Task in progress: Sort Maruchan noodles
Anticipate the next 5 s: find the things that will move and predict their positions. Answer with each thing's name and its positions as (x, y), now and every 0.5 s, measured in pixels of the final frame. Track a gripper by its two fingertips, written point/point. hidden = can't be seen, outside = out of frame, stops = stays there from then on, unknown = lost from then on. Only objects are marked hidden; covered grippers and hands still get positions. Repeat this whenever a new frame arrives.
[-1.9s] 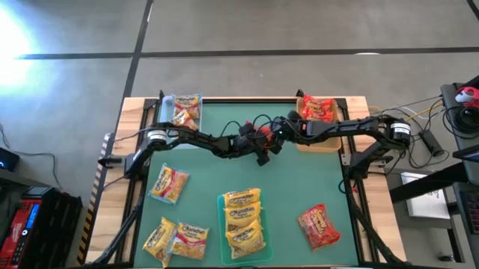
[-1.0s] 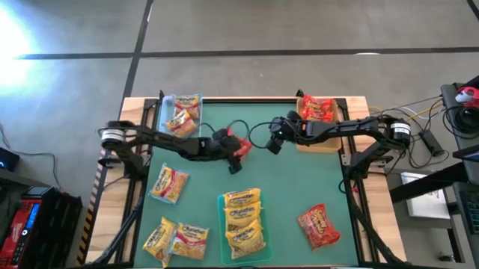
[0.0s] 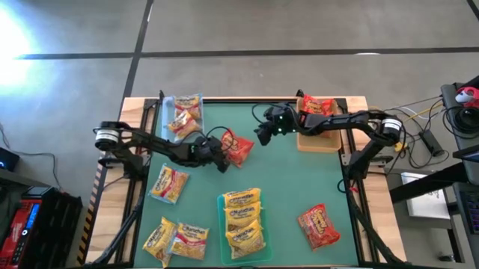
red noodle packet: (237, 149) (241, 147) (233, 147) (232, 147) (232, 147) (234, 143) (234, 140) (237, 141) (244, 146) stops
robot's left gripper: (219, 148)/(225, 154) (225, 144)/(231, 151) (212, 144)/(217, 150) (212, 145)/(218, 151) (214, 149)/(220, 155) (222, 148)/(228, 155) (221, 142)/(226, 149) (214, 130)/(220, 135) (225, 138)/(230, 144) (236, 151)/(240, 158) (232, 150)/(236, 157)
robot's right gripper: (255, 131)/(258, 127) (260, 131)/(264, 127) (264, 134)/(268, 130) (264, 136)/(268, 131) (259, 140)/(262, 136) (259, 139)/(262, 136) (259, 137)/(262, 133) (259, 136)/(262, 132) (259, 136)/(262, 132) (261, 134)/(265, 129) (257, 133)/(262, 127)

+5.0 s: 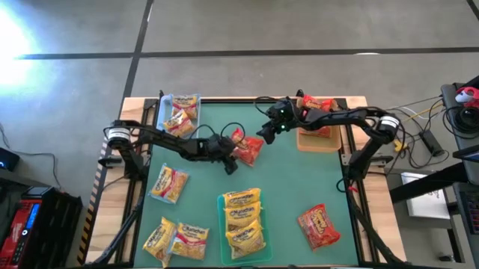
red noodle packet: (245, 147) (243, 143) (242, 143) (242, 143) (242, 143) (242, 144) (243, 144) (246, 143) (257, 142) (274, 139) (287, 137)
robot's left gripper: (232, 150)/(236, 157) (230, 145)/(234, 152) (232, 144)/(236, 151) (232, 144)/(236, 150) (234, 143)/(238, 149) (234, 143)/(238, 149) (236, 142)/(241, 148) (233, 140)/(238, 147) (230, 134)/(236, 141) stops
robot's right gripper: (257, 133)/(262, 127) (254, 137)/(258, 131) (251, 137)/(255, 132) (247, 141)/(251, 136) (245, 145)/(248, 140) (245, 146)/(248, 141) (247, 145)/(248, 143) (250, 142)/(250, 142) (263, 139)/(263, 139) (276, 135)/(276, 135) (290, 130)/(290, 130)

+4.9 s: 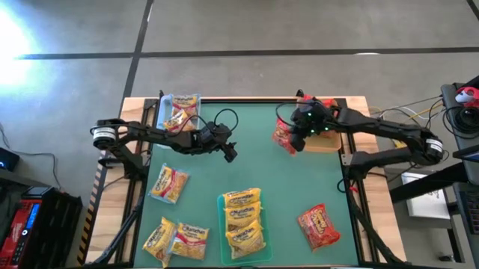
red noodle packet: (286, 137) (292, 136) (289, 139) (288, 140) (278, 144) (269, 145) stops
robot's left gripper: (230, 136)/(236, 142) (231, 136)/(236, 142) (242, 141)/(247, 147) (259, 141)/(262, 146) (260, 140)/(263, 144) (257, 141)/(260, 145) (254, 142)/(257, 146) stops
robot's right gripper: (288, 132)/(288, 132) (300, 115)/(300, 115) (296, 130)/(298, 127) (291, 137)/(295, 132) (280, 143)/(284, 138) (270, 144)/(273, 139) (273, 138)/(278, 134) (270, 142)/(277, 136) (264, 144)/(272, 137) (261, 149)/(268, 142) (261, 150)/(268, 143)

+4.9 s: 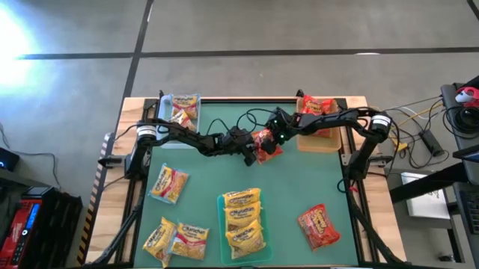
red noodle packet: (265, 146) (268, 144) (271, 142) (274, 140) (293, 120) (310, 128) (319, 134) stops
robot's left gripper: (253, 142)/(256, 146) (254, 142)/(256, 146) (253, 140)/(256, 144) (244, 136)/(247, 140) (244, 136)/(247, 141) (244, 136)/(247, 141) (244, 136)/(247, 141) (244, 136)/(247, 141) (244, 136)/(247, 141) (244, 134)/(247, 138) (242, 140)/(245, 144)
robot's right gripper: (261, 149)/(268, 143) (262, 148)/(266, 145) (263, 146)/(266, 143) (270, 143)/(272, 139) (291, 122)/(293, 116) (316, 134)/(316, 127) (318, 136)/(317, 128) (323, 117)/(325, 110) (306, 136)/(309, 131) (288, 160)/(291, 155) (296, 199)/(299, 194)

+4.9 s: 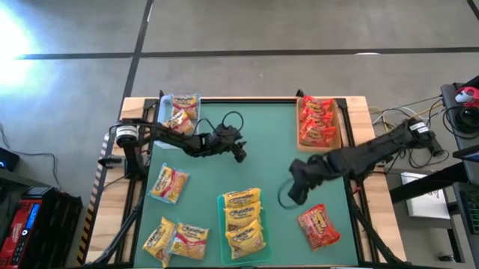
red noodle packet: (318, 227) (318, 226) (318, 226) (314, 219) (290, 195) (286, 190) (284, 189) (281, 187) (279, 184) (278, 181) (278, 178)
robot's left gripper: (242, 138)/(246, 142) (245, 151)/(248, 155) (247, 159)/(249, 163) (248, 159)/(250, 163) (248, 159)/(250, 163) (248, 163)/(251, 168) stops
robot's right gripper: (293, 190)/(296, 186) (311, 224)/(315, 220) (328, 245)/(333, 241) (318, 235)/(321, 231) (293, 188)/(295, 185) (291, 211)/(293, 209) (295, 212)/(296, 210) (294, 203)/(296, 201) (281, 186)/(283, 184) (274, 204)/(276, 202) (272, 195)/(273, 193)

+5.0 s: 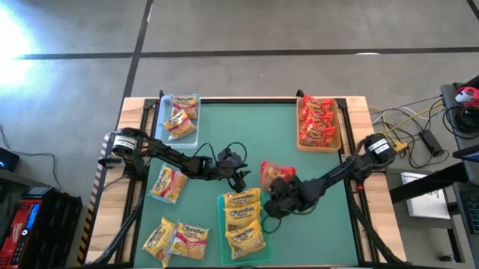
red noodle packet: (278, 178) (280, 169) (283, 161) (283, 157) (276, 157) (265, 159) (266, 160) (266, 160) (267, 159) (270, 159) (272, 158)
robot's left gripper: (248, 166)/(250, 171) (248, 167)/(250, 172) (253, 159)/(255, 164) (253, 151)/(256, 156) (259, 152)/(261, 157) (255, 151)/(257, 157) (254, 154)/(257, 159) (253, 157)/(255, 161) (250, 159)/(253, 163) (257, 158)/(260, 162) (256, 157)/(258, 161)
robot's right gripper: (272, 195)/(273, 193) (266, 171)/(268, 169) (280, 169)/(282, 167) (294, 161)/(296, 159) (282, 157)/(284, 155) (274, 155)/(275, 153) (275, 148)/(277, 146) (276, 156)/(280, 150) stops

